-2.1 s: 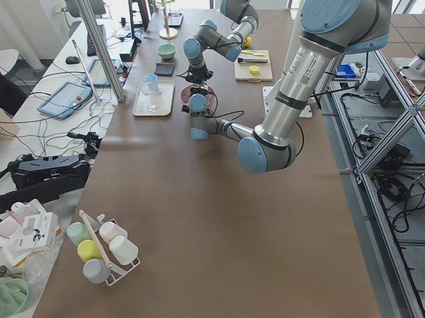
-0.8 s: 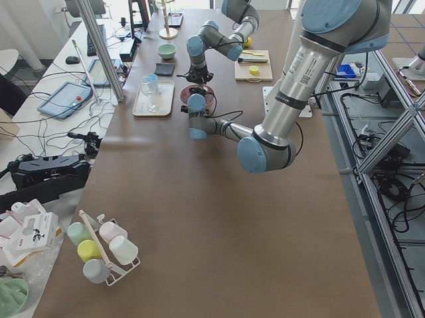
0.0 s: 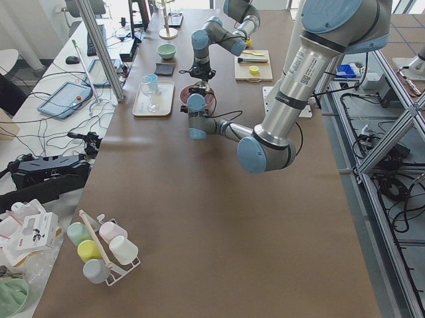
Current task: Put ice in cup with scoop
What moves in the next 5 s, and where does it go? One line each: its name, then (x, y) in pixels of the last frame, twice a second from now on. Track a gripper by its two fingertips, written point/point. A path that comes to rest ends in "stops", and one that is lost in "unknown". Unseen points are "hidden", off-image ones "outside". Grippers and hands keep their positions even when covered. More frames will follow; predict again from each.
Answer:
metal scoop: (202, 87) (201, 77) (201, 67) (197, 55) (185, 40) (174, 27) (169, 24) (163, 22) (158, 23) (157, 36) (158, 47)
robot's left gripper: (186, 111)/(201, 114) (186, 111)/(201, 114) (185, 112)/(200, 114) (184, 112)/(199, 114) (178, 114)/(194, 117) (171, 121)/(187, 123) (166, 129)/(183, 129) (164, 138)/(181, 135) (162, 149)/(179, 143) (160, 164)/(176, 155) (155, 173)/(171, 163)
robot's right gripper: (206, 80)/(203, 79) (210, 76)/(206, 75) (214, 65)/(210, 65) (203, 46)/(201, 45) (194, 30)/(192, 29) (184, 24)/(182, 22) (175, 22)/(173, 20) (171, 20)/(169, 19) (170, 23)/(169, 21) (167, 34)/(166, 32) (169, 44)/(167, 43)

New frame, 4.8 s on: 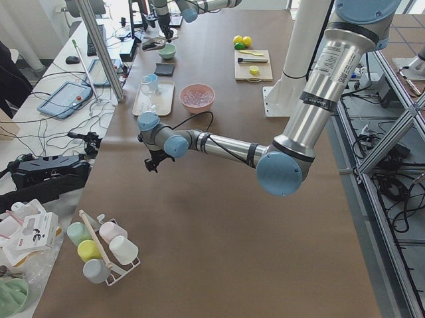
metal scoop: (156, 44) (161, 52) (165, 61) (168, 61) (169, 59) (166, 57) (162, 55) (159, 53) (157, 53) stops
robot's left gripper: (157, 171)/(172, 161) (152, 180)/(168, 169) (154, 194)/(169, 181) (157, 197)/(163, 179) (158, 193)/(162, 175) (159, 193)/(163, 174) (163, 199)/(167, 180) (163, 200)/(167, 181) (165, 201)/(169, 182) stops
robot's right gripper: (168, 41)/(167, 39) (171, 49)/(169, 47) (177, 56)/(175, 55) (182, 54)/(180, 53) (182, 51)/(180, 50) (177, 45)/(175, 44) (173, 44)/(171, 43) (170, 44)/(168, 43) (167, 42)/(165, 41) stops

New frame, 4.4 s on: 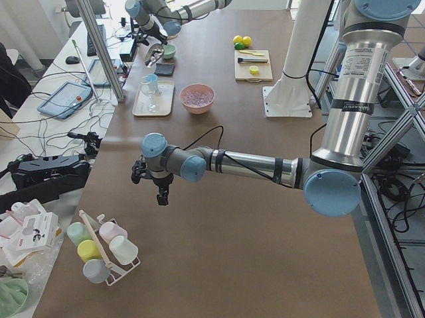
metal scoop: (155, 54) (155, 53) (155, 53) (155, 53) (155, 54) (157, 50) (162, 42) (175, 27) (186, 15) (189, 10) (193, 7)
robot's left gripper: (165, 203)/(169, 184) (166, 204)/(169, 185) (166, 205)/(169, 186) (165, 205)/(169, 186) (166, 205)/(169, 186) (166, 205)/(169, 186) (166, 201)/(170, 182) (176, 199)/(179, 179) (184, 209)/(186, 188) (186, 217)/(189, 195) (186, 218)/(190, 196)
robot's right gripper: (165, 42)/(163, 41) (165, 41)/(163, 40) (164, 39)/(161, 38) (164, 40)/(161, 39) (163, 40)/(160, 39) (163, 40)/(160, 39) (166, 33)/(163, 32) (184, 16)/(182, 15) (198, 0)/outside outside (203, 5)/(202, 4)

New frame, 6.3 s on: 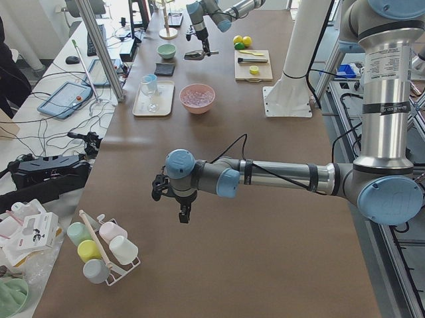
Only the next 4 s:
robot's right gripper: (208, 55)/(208, 53) (209, 58)/(209, 57) (210, 60)/(210, 58) (211, 60)/(211, 55) (207, 52)/(208, 46) (204, 36)/(204, 30) (210, 14)/(209, 8) (212, 9)/(212, 4) (207, 7)/(207, 1)

